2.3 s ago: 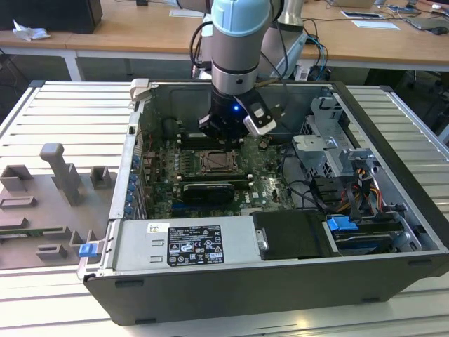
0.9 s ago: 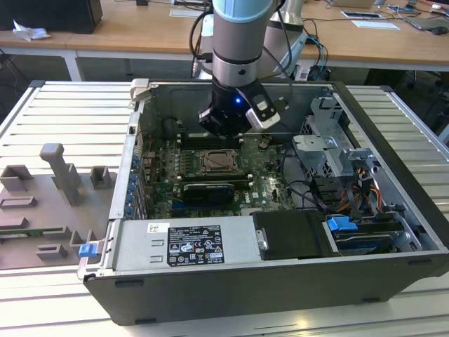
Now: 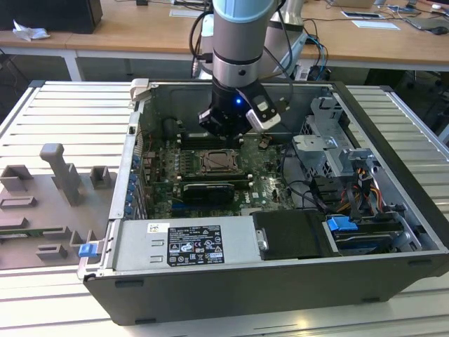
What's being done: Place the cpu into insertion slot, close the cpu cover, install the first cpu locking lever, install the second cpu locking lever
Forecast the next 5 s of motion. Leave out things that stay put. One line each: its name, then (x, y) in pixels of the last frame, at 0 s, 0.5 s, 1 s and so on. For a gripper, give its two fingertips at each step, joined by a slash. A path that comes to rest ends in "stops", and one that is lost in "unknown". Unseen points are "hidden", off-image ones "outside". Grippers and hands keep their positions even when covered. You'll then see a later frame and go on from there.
gripper: (229, 147)/(228, 147) (229, 149)/(229, 149) (229, 149)/(229, 149) (229, 150)/(229, 151) (230, 156)/(229, 156) (230, 157)/(230, 157) (229, 157)/(229, 157) (229, 159)/(229, 159) stops

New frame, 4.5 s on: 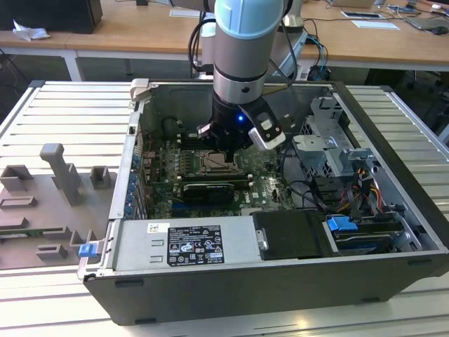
gripper: (229, 161)/(229, 161) (229, 161)/(229, 161) (229, 162)/(229, 162) (229, 162)/(229, 162) (224, 164)/(224, 164) (218, 167)/(217, 167) (213, 171)/(213, 171) (209, 170)/(209, 170) (202, 170)/(202, 170) stops

